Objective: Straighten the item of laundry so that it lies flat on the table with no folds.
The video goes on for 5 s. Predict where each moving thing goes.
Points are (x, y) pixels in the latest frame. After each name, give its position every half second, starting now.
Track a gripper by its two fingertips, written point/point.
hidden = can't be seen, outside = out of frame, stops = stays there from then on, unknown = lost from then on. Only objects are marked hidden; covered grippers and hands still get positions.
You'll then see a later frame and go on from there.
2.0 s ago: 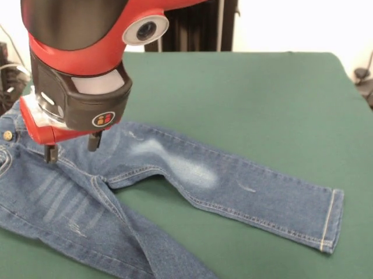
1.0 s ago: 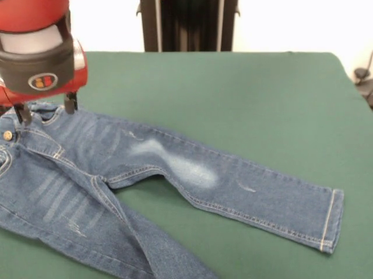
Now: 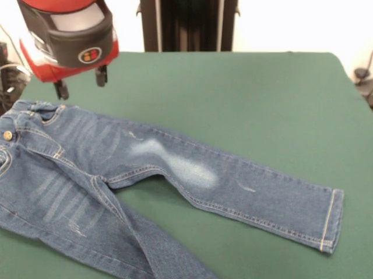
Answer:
gripper: (68, 100)/(95, 91) (59, 119)/(87, 110) (59, 115)/(85, 106) (52, 106)/(76, 97) (34, 103)/(59, 95) (28, 108)/(52, 100) (53, 113)/(74, 104) (63, 115)/(82, 106) (58, 115)/(77, 106) (59, 116)/(76, 108) (54, 120)/(71, 111)

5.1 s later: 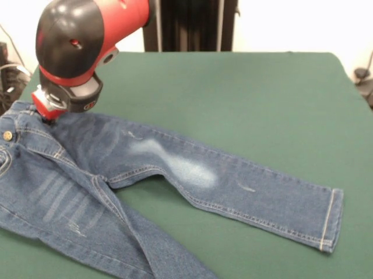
gripper: (53, 120)/(71, 111) (56, 118)/(56, 118) (56, 118)/(57, 118) (56, 117)/(57, 117) (59, 115)/(59, 115) (63, 113)/(64, 112) (67, 111)/(67, 111) stops

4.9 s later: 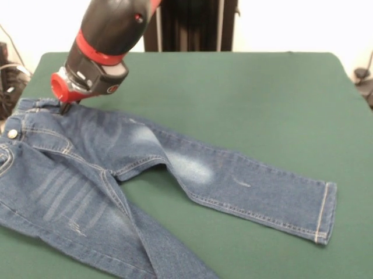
blue jeans: (139, 186) (139, 185) (140, 185) (140, 185) (140, 183) (141, 178) (141, 173) (142, 172) stops
gripper: (66, 110)/(67, 110) (67, 108)/(67, 108) (67, 107)/(67, 107) (67, 107)/(67, 107) (68, 102)/(69, 102) (78, 88)/(78, 88) (92, 74)/(92, 74) (99, 73)/(100, 73) (102, 74)/(103, 74) (97, 69)/(97, 69) (92, 68)/(93, 68)

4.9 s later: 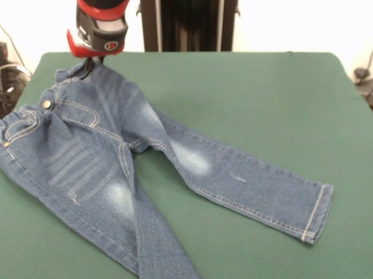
gripper: (92, 68)/(93, 68) (86, 69)/(90, 68) (70, 66)/(90, 65) (45, 69)/(66, 69) (21, 90)/(46, 90) (24, 109)/(51, 108) (30, 130)/(59, 128) (50, 161)/(78, 157) (89, 188)/(116, 182) (115, 200)/(141, 193) (111, 216)/(136, 209)

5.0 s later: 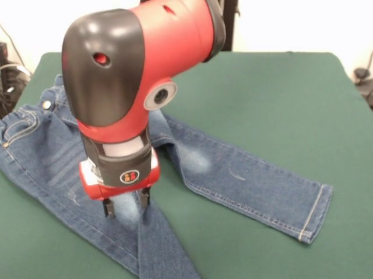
gripper: (111, 213)/(136, 206) (110, 219)/(136, 212) (111, 220)/(137, 213) (121, 216)/(146, 209) (152, 217)/(178, 208) (151, 223)/(176, 214) (140, 238)/(165, 229) (144, 237)/(144, 237) (144, 237)/(144, 237) (143, 238)/(152, 235) (137, 240)/(163, 232)

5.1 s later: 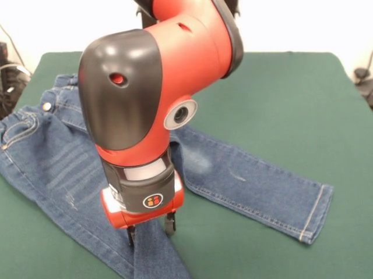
gripper: (137, 241)/(163, 232) (135, 243)/(161, 235) (132, 246)/(158, 238) (130, 245)/(157, 237) (131, 237)/(157, 230) (123, 230)/(141, 225) (128, 227)/(128, 227) (111, 230)/(141, 222) (115, 229)/(145, 221) (120, 229)/(148, 221) (131, 227)/(131, 227)

